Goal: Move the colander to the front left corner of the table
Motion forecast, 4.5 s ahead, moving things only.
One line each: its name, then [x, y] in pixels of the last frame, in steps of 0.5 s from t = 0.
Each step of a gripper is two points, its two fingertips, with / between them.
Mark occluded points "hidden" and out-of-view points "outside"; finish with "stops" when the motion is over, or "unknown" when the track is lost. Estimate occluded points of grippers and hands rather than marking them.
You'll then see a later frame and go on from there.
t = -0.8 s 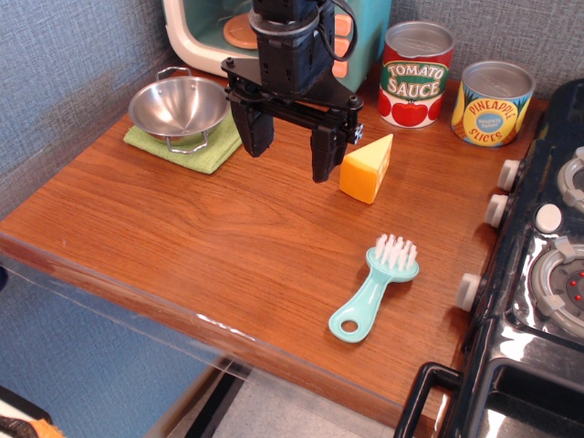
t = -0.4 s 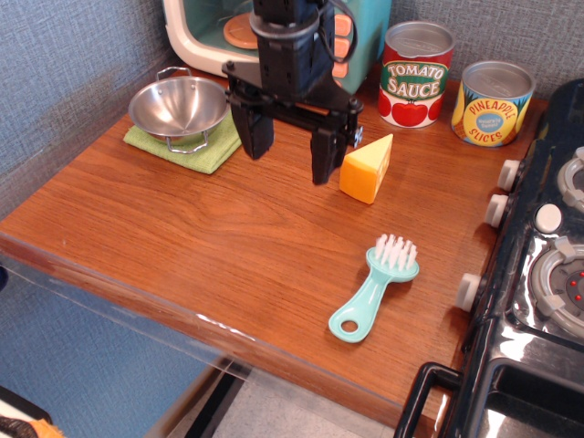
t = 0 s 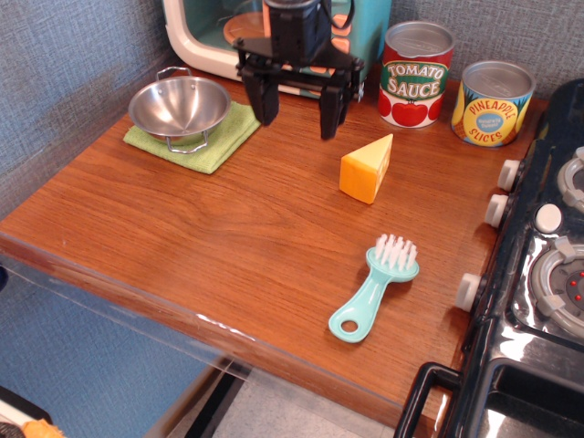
small metal colander: [180, 109] [180, 109] [180, 109] [180, 109] [172, 105] [163, 101] [153, 97] [145, 141] [137, 186] [136, 205]
black robot gripper: [266, 124]/[328, 138] [246, 94]/[302, 105] [224, 108]/[280, 116] [202, 121]/[257, 128] [194, 113]/[238, 119] [189, 99]/[219, 104] [185, 86]/[200, 89] [172, 130]/[193, 134] [159, 175]/[186, 178] [152, 193]/[206, 198]

